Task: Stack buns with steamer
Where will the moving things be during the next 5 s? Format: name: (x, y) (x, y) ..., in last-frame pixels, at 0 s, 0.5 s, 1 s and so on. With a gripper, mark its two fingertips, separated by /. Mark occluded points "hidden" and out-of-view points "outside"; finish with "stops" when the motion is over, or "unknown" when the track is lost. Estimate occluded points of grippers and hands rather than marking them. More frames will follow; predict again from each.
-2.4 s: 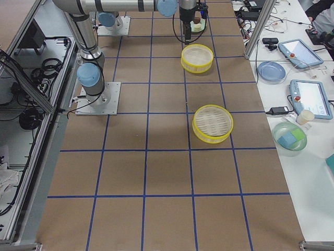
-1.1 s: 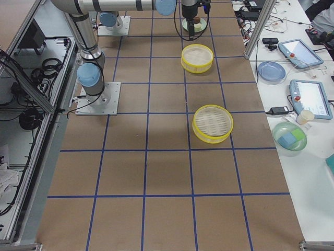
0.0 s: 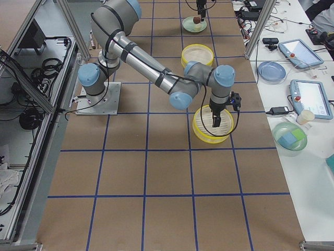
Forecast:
yellow steamer tray: (212, 124) (212, 124) (212, 124) (212, 123) (211, 120) (210, 118) (209, 107) (208, 92) (207, 77) (205, 62) (203, 49)
white bun: (198, 26) (198, 26) (199, 25) (201, 24) (200, 33) (200, 42) hidden hidden hidden hidden hidden
right gripper: (216, 127)/(216, 122) (217, 139)/(216, 133) (215, 142)/(215, 138) (214, 142)/(214, 139) (213, 139)/(213, 136) (213, 135)/(213, 133) (212, 124)/(212, 121) (210, 107)/(210, 105) (207, 90)/(207, 88) (203, 73)/(203, 71) (200, 59)/(200, 57)
left gripper: (199, 17)/(204, 20) (196, 23)/(201, 27) (197, 23)/(201, 27) (200, 22)/(203, 25) (200, 31)/(203, 34) (199, 39)/(202, 43) (197, 42)/(202, 45) (195, 41)/(201, 43) outside outside outside

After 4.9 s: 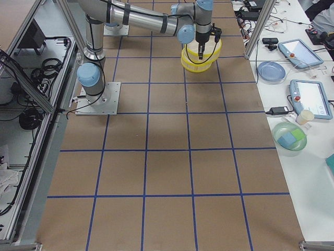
right gripper: (200, 59)/(200, 57) (198, 58)/(198, 56) (195, 58)/(195, 56) (195, 59)/(195, 57) (194, 60)/(194, 57) (194, 60)/(194, 57) (195, 60)/(195, 57) (195, 60)/(195, 56) (195, 59)/(195, 55) (193, 53)/(193, 49) (187, 49)/(187, 45)

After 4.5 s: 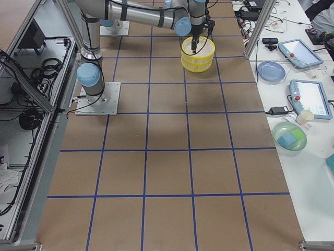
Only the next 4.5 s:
right gripper: (194, 53)/(194, 49) (186, 49)/(186, 46) (188, 46)/(188, 42) (189, 43)/(189, 39) stops

